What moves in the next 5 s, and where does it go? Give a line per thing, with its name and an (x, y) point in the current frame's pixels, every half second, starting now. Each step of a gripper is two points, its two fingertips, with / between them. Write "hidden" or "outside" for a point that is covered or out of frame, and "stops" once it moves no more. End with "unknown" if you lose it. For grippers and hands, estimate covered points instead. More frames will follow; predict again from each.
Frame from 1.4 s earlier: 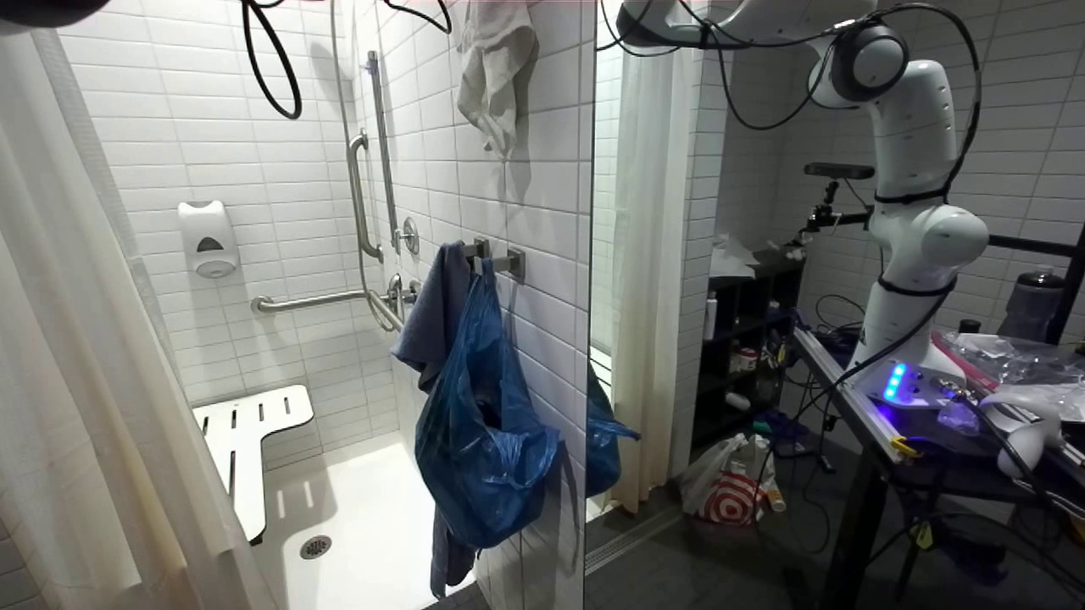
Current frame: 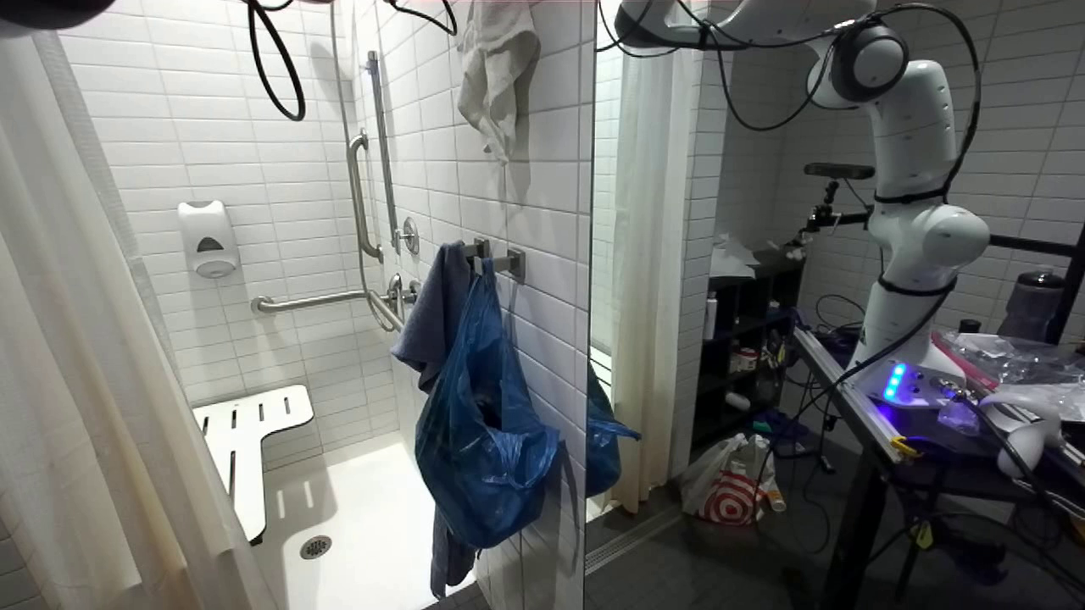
white towel: (497, 66) (500, 66) (502, 66) (505, 66) (509, 66) (512, 66) (513, 66) (517, 66) (519, 68) (516, 69) (508, 61)

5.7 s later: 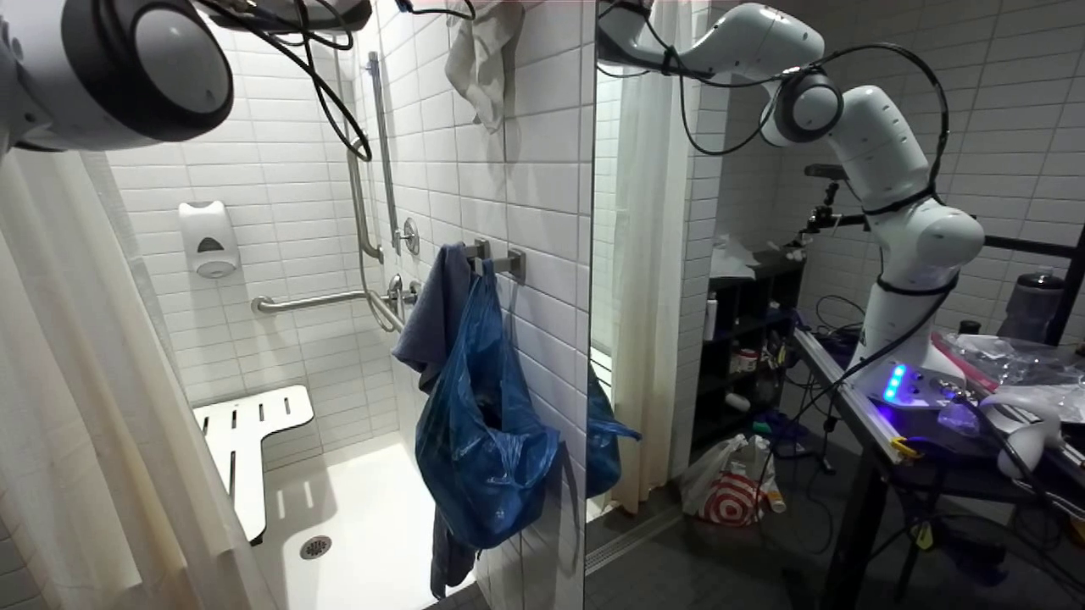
white towel: (483, 53) (474, 51) (463, 53) (463, 44) (461, 22) (466, 33) (471, 44) (470, 85) (502, 107) (507, 115) (510, 90)
gripper: outside outside outside outside outside outside outside outside (503, 2)/(502, 2) (517, 16)/(517, 15) outside

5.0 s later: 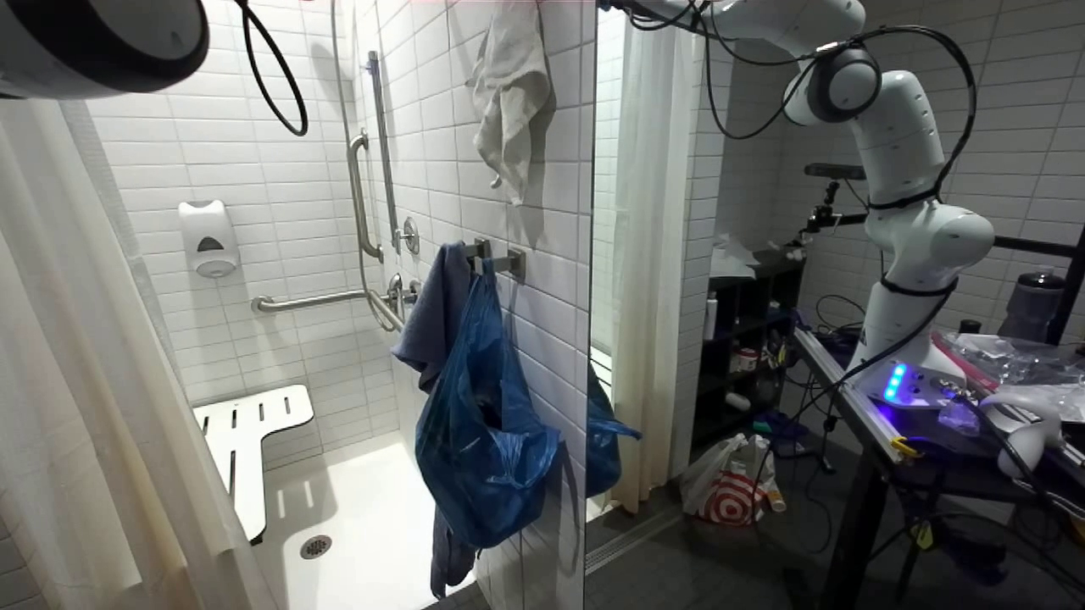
white towel: (510, 90) (524, 62) (537, 34) (520, 44) (492, 46) (479, 57) (484, 87) (490, 88) (496, 84) (502, 76) (514, 49)
gripper: outside outside outside outside outside outside outside (519, 42)/(519, 42) outside outside outside

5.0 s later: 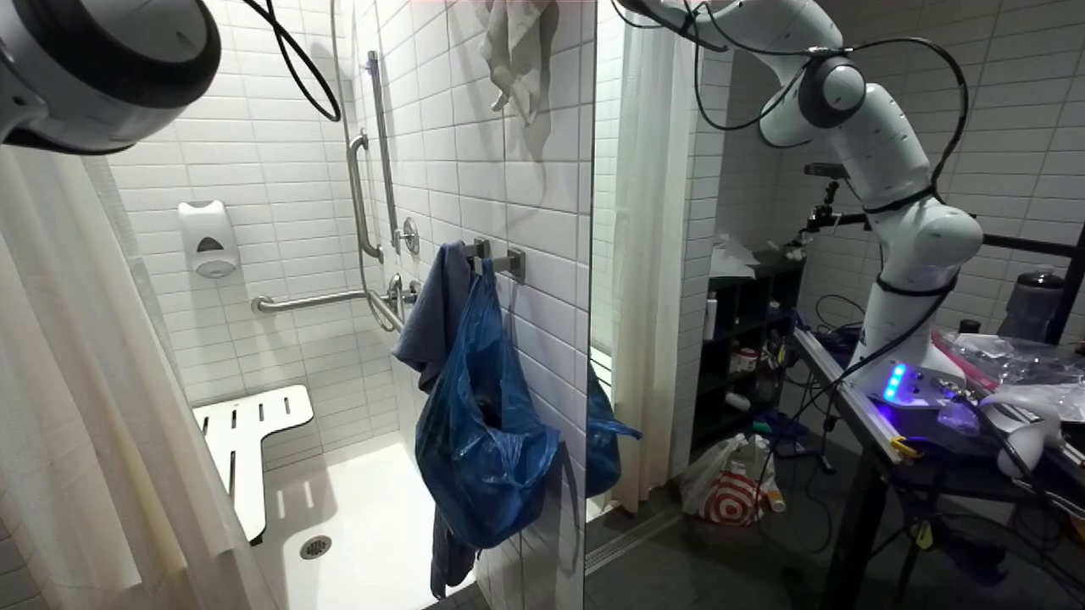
white towel: (514, 49) (514, 33) (468, 41) (445, 56) (422, 71) (437, 102) (473, 79) (487, 75) (493, 77) (499, 80) (504, 81)

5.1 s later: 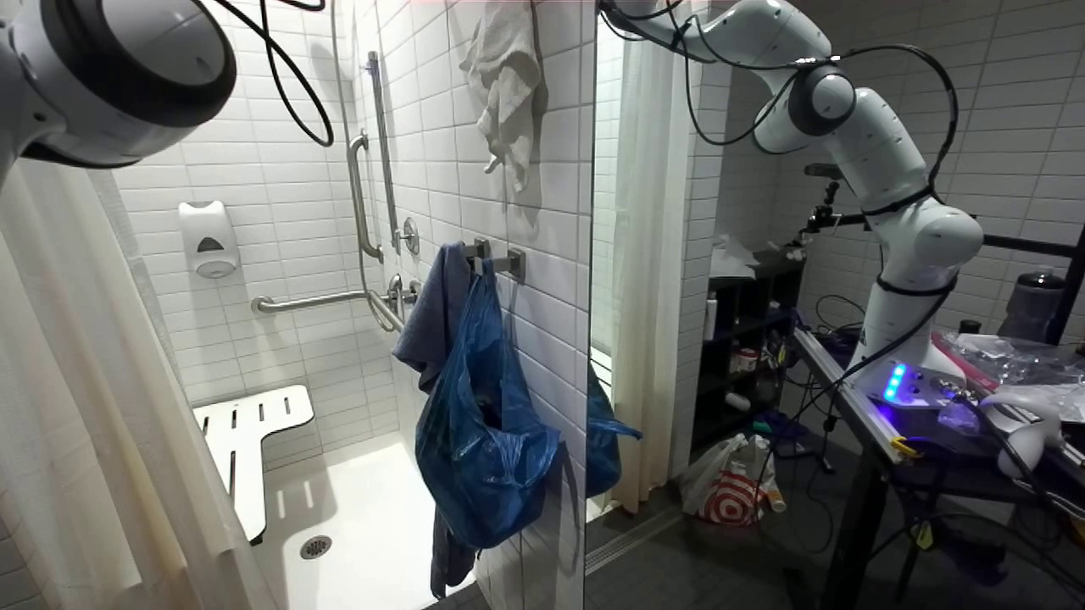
white towel: (505, 81) (505, 82) (502, 79) (493, 74) (489, 76) (488, 80) (492, 84) (494, 86) (491, 76) (490, 65) (506, 61)

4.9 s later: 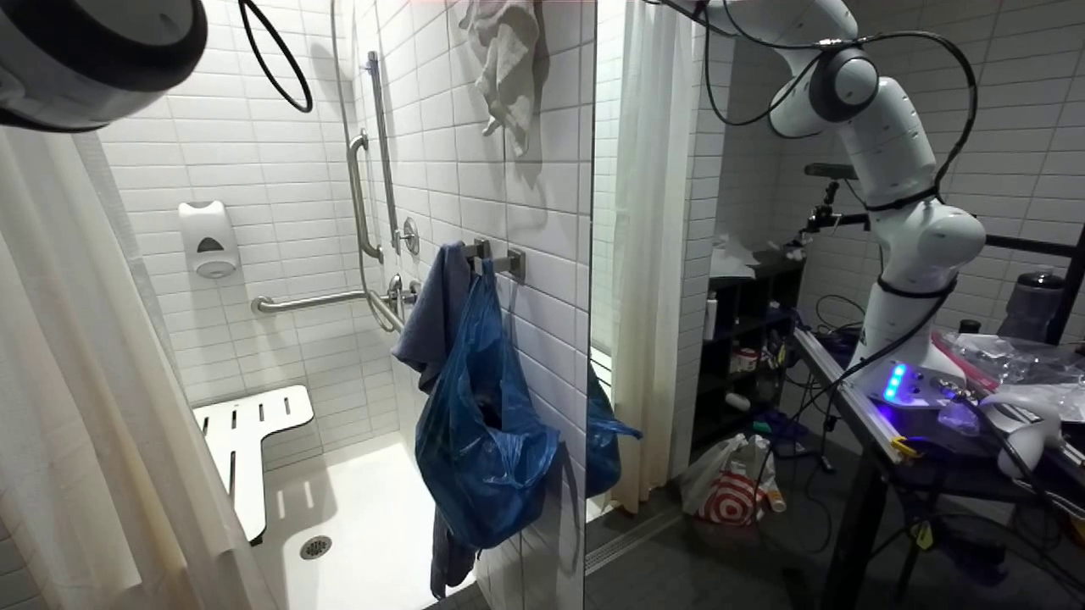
white towel: (504, 61) (524, 58) (542, 49) (547, 41) (548, 42) (549, 50) (543, 56) (529, 67) (519, 81) (516, 89) (515, 90)

